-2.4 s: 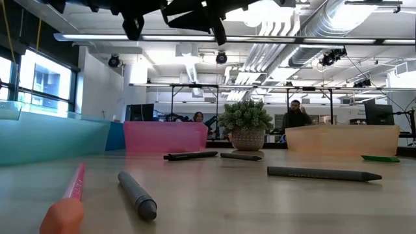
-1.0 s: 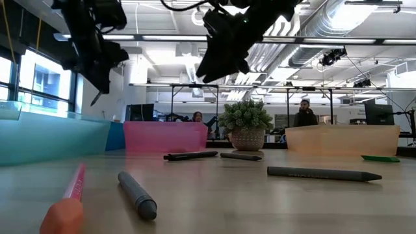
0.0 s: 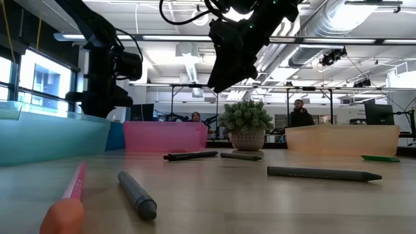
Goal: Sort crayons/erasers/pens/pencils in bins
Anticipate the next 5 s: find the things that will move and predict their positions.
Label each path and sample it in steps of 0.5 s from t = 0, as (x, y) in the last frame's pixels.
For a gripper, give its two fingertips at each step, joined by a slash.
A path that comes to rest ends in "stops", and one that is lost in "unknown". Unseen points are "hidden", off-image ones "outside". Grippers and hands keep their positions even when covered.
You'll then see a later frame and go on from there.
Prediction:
robot's left gripper: (96, 130)/(97, 130) (94, 131)/(99, 132) (106, 113)/(111, 114) (121, 78)/(125, 76) (98, 63)/(103, 58) (69, 47)/(75, 40) (41, 56)/(50, 47) (6, 83)/(19, 74) outside outside outside
robot's right gripper: (209, 87)/(215, 92) (209, 86)/(215, 91) (212, 86)/(220, 93) (244, 99)/(253, 104) (250, 99)/(258, 104) (261, 70)/(268, 76) (266, 65)/(272, 71) (268, 66)/(273, 72) stops

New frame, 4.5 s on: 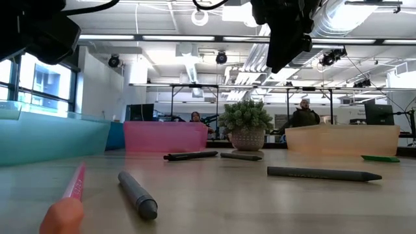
pink pencil with eraser cap: hidden hidden hidden hidden hidden (3, 101) (40, 48) (114, 11) (165, 8) (195, 5) (214, 6)
robot's left gripper: outside outside outside outside outside outside (96, 56)/(97, 54) (156, 6)/(157, 5) outside outside outside
robot's right gripper: (270, 67)/(274, 73) (270, 68)/(274, 73) (270, 68)/(275, 73) (270, 68)/(275, 73) (270, 68)/(275, 73) (272, 69)/(276, 74) (277, 54)/(278, 64) outside/(245, 8) outside outside outside

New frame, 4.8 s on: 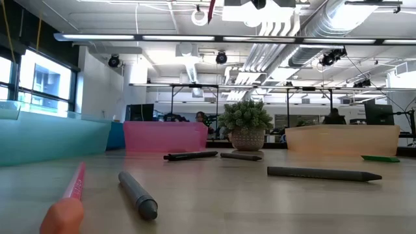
pink pencil with eraser cap: (213, 3) (216, 11) (219, 19) (244, 49) (265, 68) (296, 82) (319, 102) (327, 115) (328, 117) hidden hidden
robot's left gripper: outside outside outside (202, 29)/(207, 24) (195, 41)/(201, 37) (192, 46)/(199, 41) (180, 57)/(188, 52) (171, 61)/(180, 56) (154, 67)/(162, 63) (137, 68)/(143, 66) (136, 60)/(142, 57)
robot's right gripper: outside outside (216, 7)/(216, 7) (241, 48)/(241, 49) (259, 65)/(259, 65) (288, 69)/(288, 69) (314, 101)/(314, 101) (328, 122)/(329, 122) (326, 123)/(330, 123) (317, 104)/(325, 104) (321, 97)/(326, 99)

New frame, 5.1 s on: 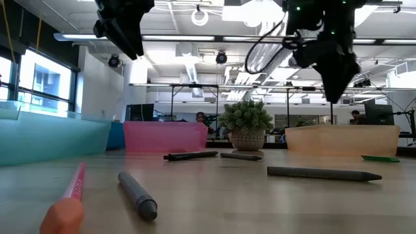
green eraser: (380, 159) (380, 159) (380, 159) (380, 159) (380, 159) (366, 151) (342, 139) (318, 127) (278, 95) (250, 69) (245, 64)
robot's left gripper: (136, 60)/(142, 57) (141, 58)/(147, 55) (145, 56)/(151, 53) (145, 57)/(151, 53) (145, 56)/(151, 53) (150, 54)/(156, 50) (148, 57)/(155, 52) (148, 64)/(155, 57) (159, 60)/(166, 52) (192, 50)/(200, 39) (220, 56)/(228, 43)
robot's right gripper: (330, 102)/(334, 103) (347, 107)/(355, 108) (353, 106)/(364, 106) (362, 120)/(373, 119) (374, 148)/(388, 147) (388, 166)/(401, 164) (388, 164)/(392, 164) (340, 145)/(343, 146) (272, 91)/(275, 93) (249, 67)/(250, 69) (249, 68)/(250, 70)

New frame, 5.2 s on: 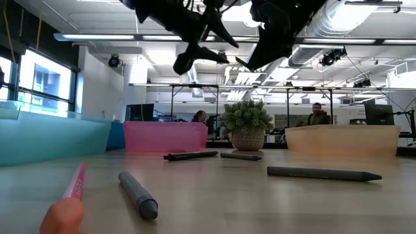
green eraser: (245, 64) (245, 64) (244, 64) (244, 65) (231, 82) (200, 98) (172, 105) hidden hidden hidden hidden
robot's left gripper: (229, 61)/(237, 48) (238, 69)/(246, 56) (241, 64)/(243, 61) (242, 62)/(243, 62) (228, 79)/(229, 78) (196, 93)/(197, 93) (170, 99)/(171, 99) (164, 102)/(169, 99) (150, 100)/(153, 97) (148, 60)/(151, 54) (141, 57)/(144, 52)
robot's right gripper: (249, 69)/(250, 70) (248, 68)/(249, 69) (248, 68)/(249, 69) (248, 68)/(249, 69) (247, 68)/(251, 70) (246, 67)/(251, 71) (236, 60)/(242, 65) (209, 42)/(216, 51) (204, 42)/(212, 52) (219, 34)/(229, 43) (226, 65)/(238, 71)

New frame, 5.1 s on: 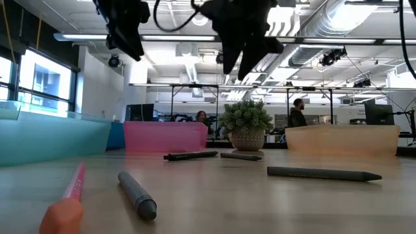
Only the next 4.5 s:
gray crayon: (240, 157) (240, 157) (240, 157) (240, 157) (238, 157) (244, 157) (239, 135) (217, 94) (196, 53) (183, 8)
robot's left gripper: (139, 59)/(142, 54) (130, 63)/(133, 59) (125, 64)/(128, 61) (125, 64)/(127, 61) (124, 65)/(126, 61) (123, 65)/(125, 61) (117, 66)/(118, 63) (116, 67)/(118, 64) (141, 50)/(139, 42) (161, 26)/(157, 15)
robot's right gripper: (228, 75)/(240, 80) (232, 112)/(246, 114) (239, 150)/(253, 148) (242, 161)/(252, 160) (252, 160)/(253, 160) (256, 157)/(256, 157) (248, 136)/(248, 136) (225, 108)/(225, 108) (202, 64)/(202, 64) (187, 15)/(187, 16)

